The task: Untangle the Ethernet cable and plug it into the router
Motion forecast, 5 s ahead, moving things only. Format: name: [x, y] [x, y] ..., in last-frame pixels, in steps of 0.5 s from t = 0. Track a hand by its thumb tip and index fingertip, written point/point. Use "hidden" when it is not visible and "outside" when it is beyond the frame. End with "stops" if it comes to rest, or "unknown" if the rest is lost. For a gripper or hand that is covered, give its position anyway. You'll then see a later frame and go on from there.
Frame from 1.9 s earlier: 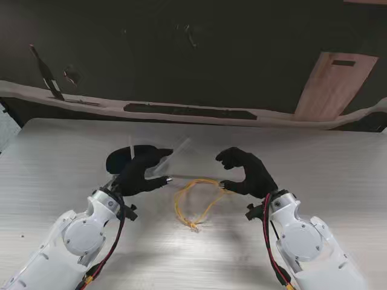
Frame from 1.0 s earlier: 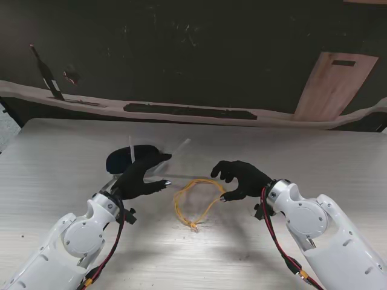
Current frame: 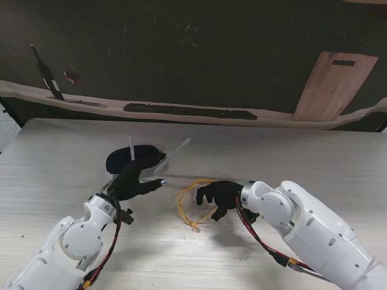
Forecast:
yellow Ethernet cable: [200, 202] [207, 201] [215, 192] [220, 180] [208, 179] [192, 184] [185, 184] [189, 188] [193, 190] [193, 188] [192, 187]
left hand: [166, 181]/[166, 155] [166, 180]/[165, 155] [165, 179]/[165, 155] [165, 176]/[165, 152] [175, 176]/[174, 148] [180, 176]/[179, 144] [171, 164]/[178, 150] [171, 159]/[179, 152] [179, 164]/[181, 157] [170, 166]/[170, 158] [166, 166]/[166, 158]
right hand: [212, 219]/[199, 204] [217, 212]/[205, 205] [215, 200]/[209, 195] [205, 175]/[205, 168] [192, 166]/[193, 160] [176, 171]/[177, 166] [171, 172]/[173, 165] [178, 173]/[180, 167] [186, 165]/[190, 162] [192, 164]/[196, 161] [194, 164]/[198, 161]

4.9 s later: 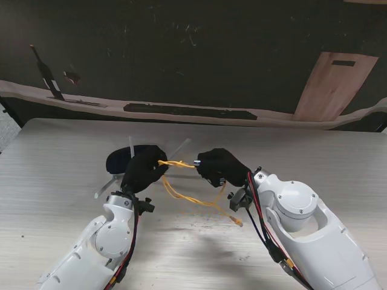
yellow Ethernet cable: [194, 187] [185, 184] [181, 172] [180, 175] [179, 173] [182, 171] [187, 168] [213, 168] [207, 174] [192, 180] [179, 184]
left hand: [167, 166]/[166, 158] [161, 165]/[164, 158] [158, 157]/[159, 153] [157, 155]/[159, 153] [150, 156]/[154, 151] [154, 168]/[149, 153] [158, 180]/[143, 156] [155, 179]/[143, 154] [173, 186]/[173, 155] [173, 174]/[177, 156] [166, 160]/[170, 155]
right hand: [194, 163]/[198, 160] [194, 172]/[197, 167] [209, 156]/[213, 153] [209, 170]/[213, 166] [213, 170]/[218, 167] [216, 158]/[221, 156] [219, 145]/[224, 144] [220, 142]/[226, 139] [207, 146]/[213, 144] [195, 153]/[200, 152] [188, 164]/[192, 162]

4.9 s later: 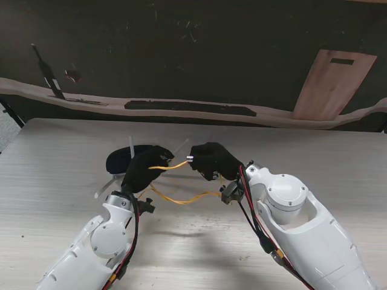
yellow Ethernet cable: [180, 185] [174, 181] [172, 177] [185, 177] [195, 182] [201, 185] [197, 182] [190, 177] [192, 179] [193, 184] [195, 187]
left hand: [170, 162]/[174, 156] [150, 153]/[155, 150] [136, 154]/[143, 150] [131, 156]/[134, 151] [133, 159]/[136, 153] [147, 161]/[146, 155] [158, 161]/[155, 155] [161, 160]/[160, 155] [165, 162]/[165, 157] [170, 166]/[173, 164] [175, 170]/[179, 169]
right hand: [187, 158]/[192, 157] [194, 186]/[196, 181] [213, 188]/[214, 181] [235, 176]/[237, 168] [234, 167]/[237, 159] [232, 163]/[233, 153] [228, 161]/[226, 144] [214, 173]/[210, 157] [200, 185]/[194, 174] [195, 172]/[186, 156] [188, 165]/[177, 144]

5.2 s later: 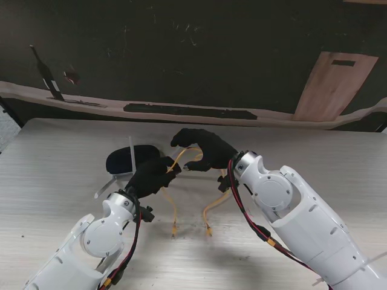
yellow Ethernet cable: [195, 188] [199, 193] [203, 196] [208, 187] [209, 176] [206, 173] [204, 171] [204, 168] [204, 166] [204, 164] [211, 174]
left hand: [177, 172]/[181, 170] [176, 171]/[180, 167] [178, 169]/[178, 157] [175, 176]/[176, 155] [174, 184]/[179, 167] [188, 188]/[196, 175] [196, 191]/[206, 182] [195, 194]/[206, 185] [194, 196]/[205, 188] [195, 195]/[204, 191] [181, 182]/[186, 178]
right hand: [184, 167]/[172, 145] [185, 166]/[177, 150] [186, 161]/[180, 162] [195, 147]/[189, 147] [202, 126]/[195, 127] [197, 121]/[190, 120] [194, 118]/[187, 116] [193, 113]/[187, 111] [193, 109]/[187, 107] [195, 108]/[189, 106] [210, 124]/[204, 122]

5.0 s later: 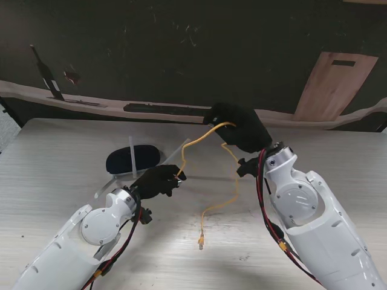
yellow Ethernet cable: [211, 174] [208, 185] [221, 178] [228, 170] [229, 161] [227, 169] [226, 175] [227, 175] [227, 175] [227, 174] [225, 169]
left hand: [181, 182]/[186, 178] [181, 178]/[184, 173] [180, 170]/[183, 165] [177, 169]/[181, 164] [172, 167]/[177, 163] [170, 165]/[174, 162] [167, 164]/[173, 162] [168, 164]/[174, 162] [168, 164]/[174, 163] [168, 166]/[174, 163] [170, 172]/[175, 163]
right hand: [210, 124]/[204, 122] [209, 187]/[204, 187] [213, 211]/[209, 213] [218, 198]/[219, 191] [222, 187]/[226, 171] [226, 181]/[227, 157] [223, 174]/[222, 145] [192, 167]/[195, 142] [176, 174]/[180, 153] [172, 174]/[179, 163] [177, 173]/[180, 168]

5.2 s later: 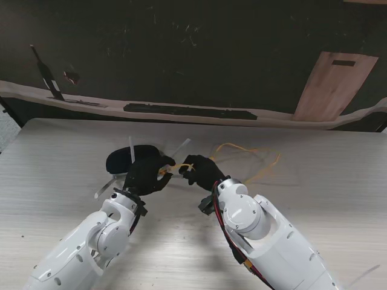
yellow Ethernet cable: [224, 167] [230, 164] [233, 163] [231, 163] [230, 163] [230, 163] [230, 165] [232, 169] stops
left hand: [172, 175]/[175, 163] [175, 176]/[174, 155] [175, 171]/[179, 165] [178, 176]/[180, 170] [179, 180]/[181, 174] [179, 181]/[181, 175] [179, 181]/[181, 175] [177, 179]/[178, 172] [176, 180]/[178, 174] stops
right hand: [180, 173]/[180, 170] [196, 163]/[195, 160] [199, 166]/[198, 162] [195, 166]/[193, 163] [193, 167]/[191, 163] [192, 167]/[190, 163] [193, 170]/[191, 163] [195, 181]/[193, 167] [189, 184]/[186, 162] [179, 183]/[179, 165] [180, 184]/[183, 173]

